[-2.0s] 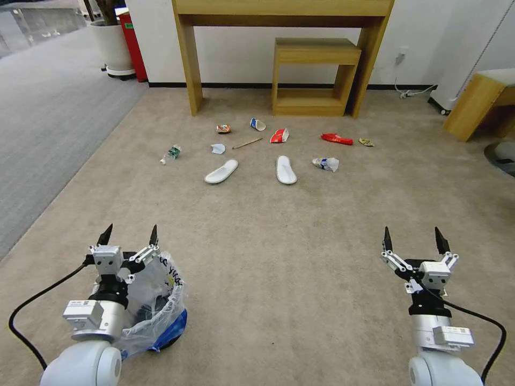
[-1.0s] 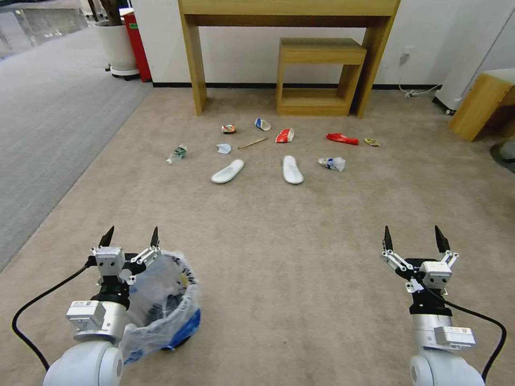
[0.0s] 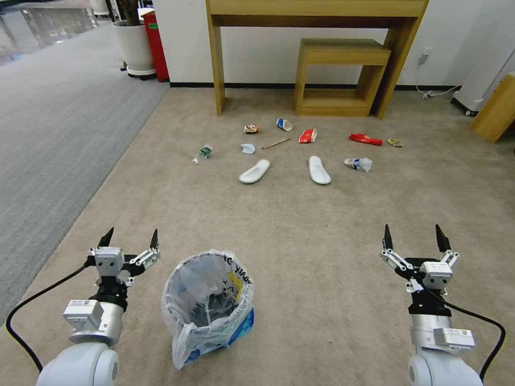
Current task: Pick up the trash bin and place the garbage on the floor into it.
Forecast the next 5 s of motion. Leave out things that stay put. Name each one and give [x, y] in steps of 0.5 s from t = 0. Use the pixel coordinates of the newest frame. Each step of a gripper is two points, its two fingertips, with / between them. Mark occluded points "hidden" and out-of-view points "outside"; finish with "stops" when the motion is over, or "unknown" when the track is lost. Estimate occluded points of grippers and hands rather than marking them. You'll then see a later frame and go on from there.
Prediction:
trash bin with plastic liner: [209, 306] [209, 306] [209, 306] [207, 306] [207, 307] [209, 306] [217, 310] [214, 287] [182, 256] [163, 252] [158, 255]
robot's left gripper: [115, 233]/[159, 234] [146, 271]/[183, 269] [161, 288]/[195, 284] [163, 290]/[196, 286] [161, 293]/[193, 288] [170, 298]/[185, 295] [181, 296]/[182, 296] [176, 275]/[177, 275] [140, 254]/[141, 253] [121, 251]/[121, 251] [115, 254]/[115, 254]
robot's right gripper: [437, 228]/[387, 227] [434, 226]/[385, 226] [432, 227]/[383, 228] [429, 228]/[380, 229] [429, 229]/[380, 230] [427, 227]/[379, 229] [429, 226]/[380, 228] [436, 224]/[386, 224] [448, 220]/[396, 218] stops

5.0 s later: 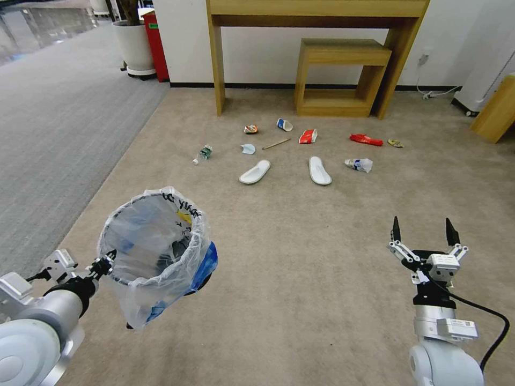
trash bin with plastic liner: [158, 255] [159, 258] [159, 259] [158, 257] [157, 257] [154, 256] [150, 254] [150, 254] [143, 254] [129, 259] [113, 263]
white slipper: [255, 172] [255, 188] [257, 217] [258, 259] [265, 295] [274, 302] [275, 302] [283, 302] [282, 304] [283, 313] [283, 314]
white slipper: [319, 170] [325, 187] [335, 215] [350, 257] [369, 294] [380, 301] [381, 301] [390, 301] [389, 303] [392, 312] [394, 314]
robot's left gripper: [115, 254]/[115, 254] [116, 257]/[116, 256] [117, 256]/[117, 256] [115, 256]/[116, 255] [115, 255]/[116, 254] [112, 254]/[113, 254] [108, 254]/[108, 253] [106, 252]/[107, 252] [100, 253]/[101, 252] [83, 257]/[83, 256] [61, 265]/[62, 264]
robot's right gripper: [447, 221]/[396, 219] [446, 221]/[395, 219] [448, 220]/[396, 218] [449, 220]/[397, 219] [449, 220]/[397, 218] [449, 220]/[396, 218] [448, 219]/[395, 219] [448, 218]/[395, 217] [446, 220]/[394, 219] [443, 222]/[392, 221] [396, 247]/[357, 246]

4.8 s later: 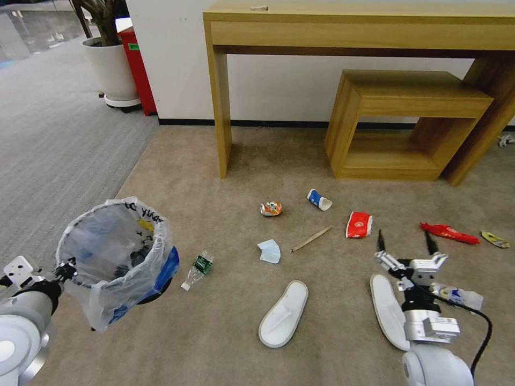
trash bin with plastic liner: [117, 261] [106, 265] [103, 268] [106, 268] [111, 268] [113, 269] [113, 269] [114, 270] [115, 270] [126, 274] [151, 283]
white slipper: [283, 314] [283, 314] [283, 314] [283, 314] [283, 314] [283, 314] [283, 314] [283, 314] [284, 313] [288, 291] [277, 235]
robot's left gripper: [72, 262]/[73, 261] [57, 266]/[58, 265] [57, 266]/[58, 265] [60, 267]/[61, 267] [69, 267]/[70, 267] [69, 269]/[70, 268] [71, 269]/[71, 268] [71, 269]/[72, 269] [72, 269]/[73, 268] [79, 269]/[80, 269] [112, 274]/[113, 273]
robot's right gripper: [421, 235]/[376, 235] [362, 266]/[329, 260] [312, 302]/[283, 293] [282, 323]/[254, 313] [294, 316]/[267, 305] [295, 313]/[269, 302] [301, 319]/[276, 310] [293, 317]/[278, 311] [287, 315]/[286, 315] [292, 303]/[291, 303] [283, 237]/[283, 237]

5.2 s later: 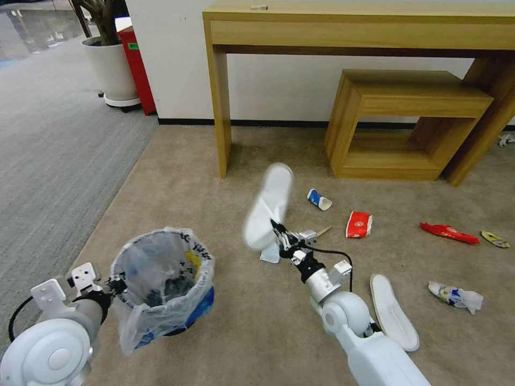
trash bin with plastic liner: [163, 287] [183, 293] [204, 299] [206, 296] [209, 295] [189, 283] [170, 270] [123, 265] [111, 262] [116, 260] [118, 260]
white slipper: [268, 207] [223, 211] [179, 215] [192, 224] [200, 220] [187, 236] [175, 252] [133, 256] [121, 253] [127, 252] [128, 251]
robot's left gripper: [123, 276]/[124, 275] [157, 282]/[157, 281] [169, 283]/[169, 282] [171, 280]/[171, 280] [173, 279]/[174, 279] [173, 276]/[174, 276] [146, 262]/[147, 262] [82, 254]/[83, 254] [65, 256]/[66, 255] [72, 254]/[73, 254] [72, 253]/[73, 252]
robot's right gripper: [271, 221]/[271, 221] [225, 216]/[225, 216] [196, 238]/[196, 238] [209, 241]/[209, 242] [217, 234]/[215, 239] [228, 228]/[214, 254] [270, 214]/[245, 238] [331, 213]/[300, 226] [343, 216]/[311, 226] [345, 216]/[313, 226] [364, 221]/[329, 228]

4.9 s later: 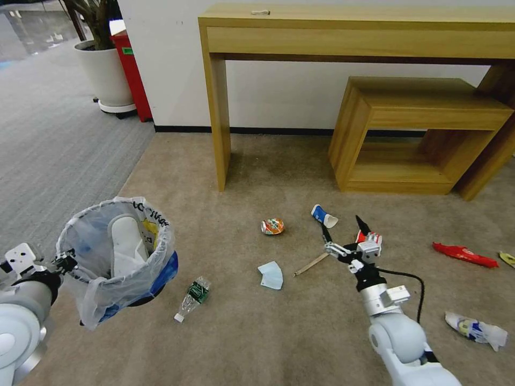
trash bin with plastic liner: [117, 260] [119, 259] [120, 257] [121, 257] [119, 258] [120, 258] [120, 257] [120, 257] [121, 258] [124, 259] [150, 267]
white slipper: [128, 251] [130, 250] [131, 249] [132, 248] [130, 249] [131, 249] [131, 249] [130, 249] [131, 249] [135, 250] [161, 259]
white slipper: hidden hidden hidden [408, 350] [408, 350] [408, 350] [408, 350] [408, 350] [407, 349] [400, 328] [357, 283]
robot's left gripper: [72, 253]/[73, 252] [75, 251]/[76, 251] [75, 250]/[76, 249] [74, 250]/[75, 250] [73, 251]/[74, 250] [77, 250]/[78, 249] [76, 250]/[77, 249] [75, 251]/[76, 250] [75, 250]/[76, 250] [80, 251]/[81, 250] [115, 253]/[116, 252]
robot's right gripper: [357, 218]/[323, 225] [407, 265]/[369, 270] [425, 301]/[387, 307] [422, 318]/[388, 325] [424, 324]/[392, 333] [426, 340]/[394, 349] [429, 347]/[398, 357] [421, 350]/[399, 356] [407, 354]/[404, 355] [407, 339]/[407, 339] [359, 250]/[358, 250]

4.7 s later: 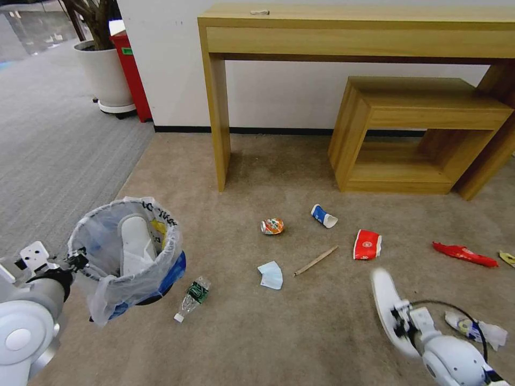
trash bin with plastic liner: [126, 259] [167, 272] [207, 286] [220, 288] [226, 288] [229, 286] [224, 281] [198, 270] [144, 261] [100, 260] [92, 259]
white slipper: [138, 250] [176, 265] [215, 280] [227, 283] [233, 283] [235, 281] [230, 275] [205, 262] [150, 252] [105, 249] [98, 248]
white slipper: [395, 314] [331, 262] [268, 211] [247, 210] [238, 220] [225, 240] [213, 260] [190, 256] [134, 247] [88, 248] [81, 247]
robot's left gripper: [83, 251]/[84, 250] [133, 257]/[134, 256] [174, 271]/[175, 270] [186, 273]/[187, 273] [191, 269]/[192, 269] [197, 265]/[197, 264] [191, 264]/[192, 264] [164, 254]/[165, 253] [99, 250]/[99, 250] [42, 253]/[42, 252] [41, 253]/[42, 252]
robot's right gripper: [399, 320]/[399, 320] [330, 237]/[330, 237] [266, 223]/[266, 223] [237, 227]/[236, 227] [235, 243]/[235, 243] [244, 235]/[238, 247] [256, 226]/[239, 257] [275, 214]/[253, 247] [334, 194]/[303, 208] [345, 199]/[312, 208] [342, 201]/[309, 210]

